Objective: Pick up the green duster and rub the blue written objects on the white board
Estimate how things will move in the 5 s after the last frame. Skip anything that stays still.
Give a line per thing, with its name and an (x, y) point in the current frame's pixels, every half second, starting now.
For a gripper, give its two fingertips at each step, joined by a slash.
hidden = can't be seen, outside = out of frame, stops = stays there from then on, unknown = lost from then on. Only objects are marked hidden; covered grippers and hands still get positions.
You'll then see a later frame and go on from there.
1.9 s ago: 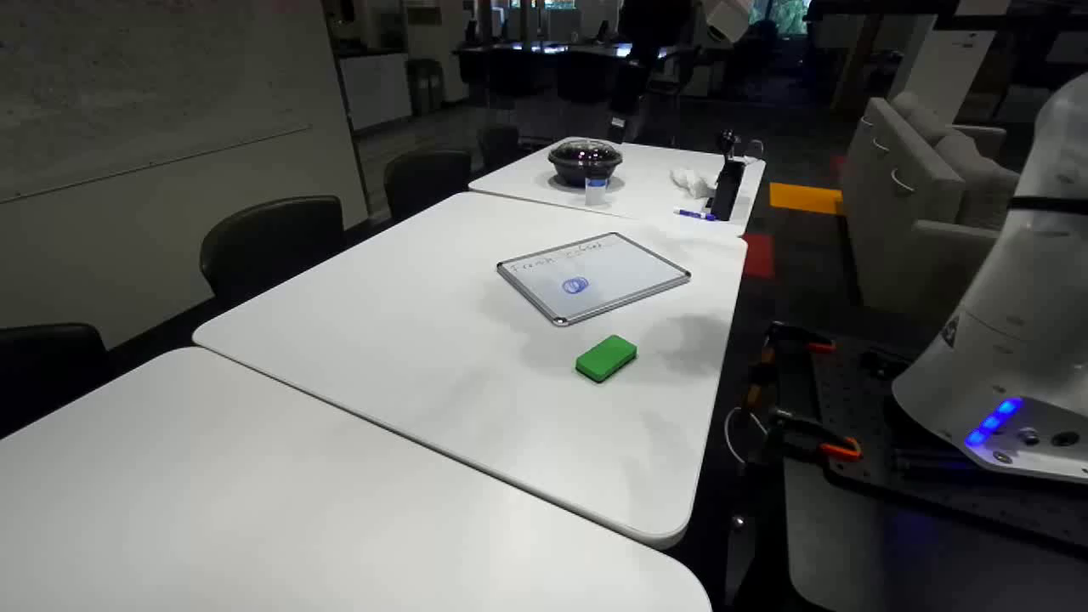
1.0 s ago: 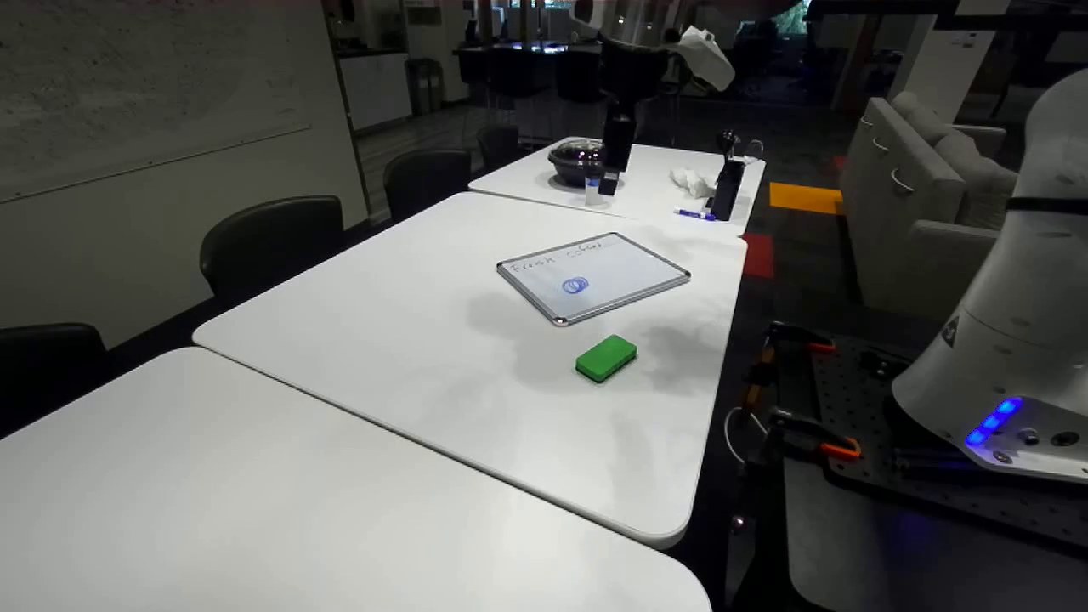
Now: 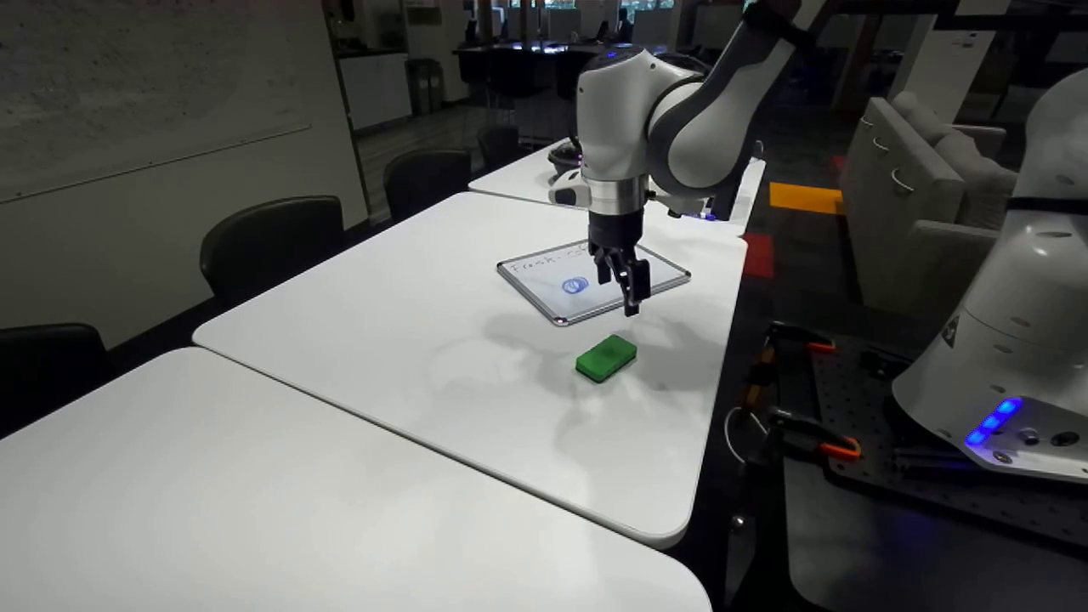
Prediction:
gripper: (604, 283)/(630, 312) (596, 294)/(636, 323) (601, 319)/(642, 349) (601, 326)/(643, 356) (596, 336)/(637, 365) (588, 335)/(628, 362) (586, 335)/(626, 359) (586, 342)/(626, 364) (587, 344)/(628, 366) (594, 351)/(623, 367) (593, 351)/(616, 364)

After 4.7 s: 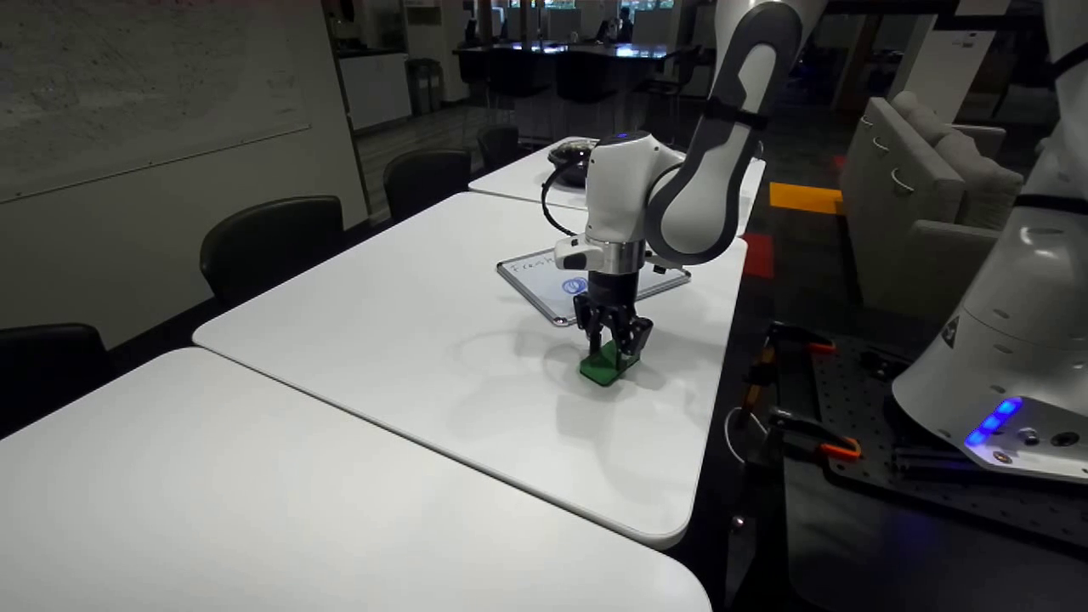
green duster: (609, 362) (604, 326) (599, 290) (594, 260) (591, 253) (586, 249) (578, 260) (574, 271) (572, 275) (566, 281) (571, 288)
gripper: (595, 353)/(619, 366) (587, 344)/(608, 359) (580, 293)/(593, 309) (588, 252)/(599, 266) (584, 248)/(592, 262) (582, 239)/(587, 250) (573, 254)/(577, 265) (569, 263)/(572, 274) (567, 267)/(571, 277) (559, 272)/(564, 283) (561, 281)/(569, 291)

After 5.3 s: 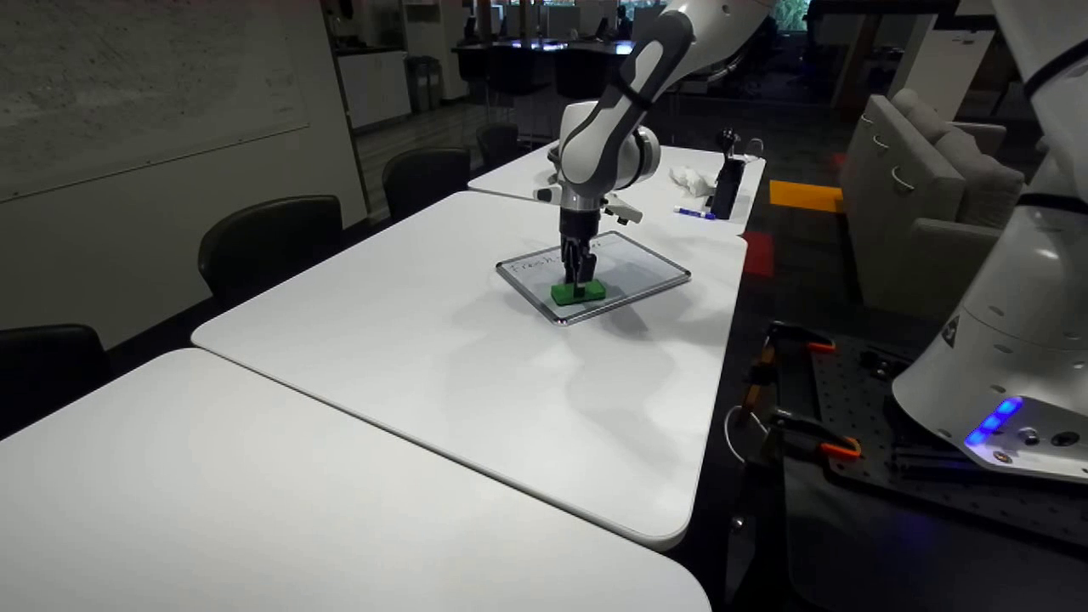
green duster: (578, 292) (586, 283) (594, 271) (589, 262) (582, 261) (585, 267) (582, 270) (578, 280) (572, 293) (569, 307) (574, 323)
gripper: (570, 285)/(579, 296) (578, 275)/(585, 287) (592, 262)/(596, 274) (586, 252)/(588, 265) (577, 252)/(579, 265) (580, 258)/(581, 271) (578, 261)/(580, 273) (572, 271)/(576, 282) (565, 265)/(573, 277) (558, 305)/(575, 319) (561, 313)/(578, 328)

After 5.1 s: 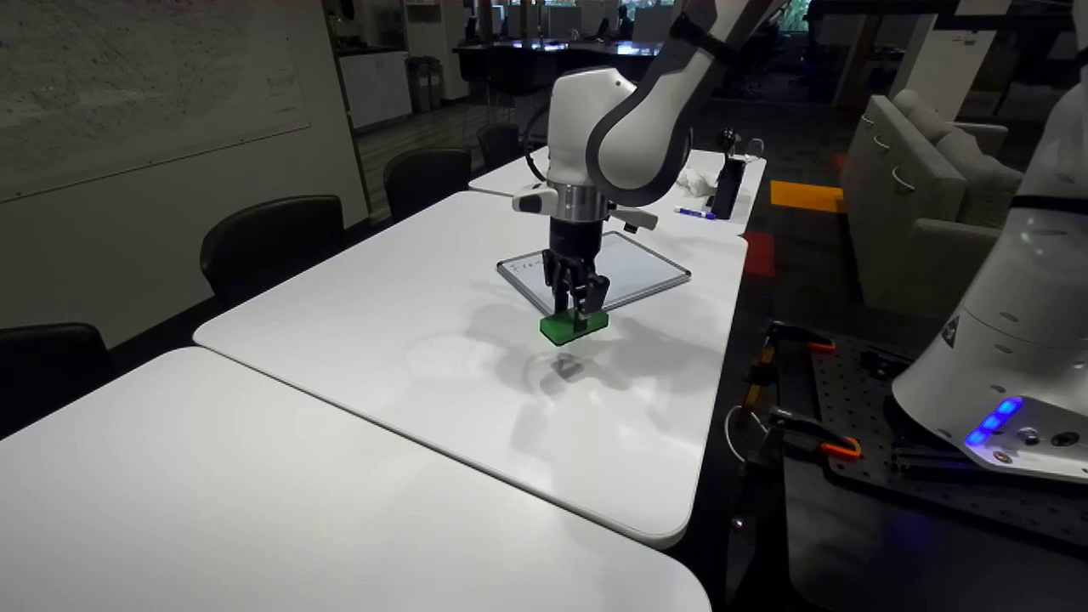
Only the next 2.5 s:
green duster: (575, 325) (565, 365) (556, 386) stops
gripper: (561, 315)/(578, 329) (550, 356)/(572, 370) (534, 360)/(571, 383) (525, 332)/(569, 361) (541, 243)/(581, 280) unknown

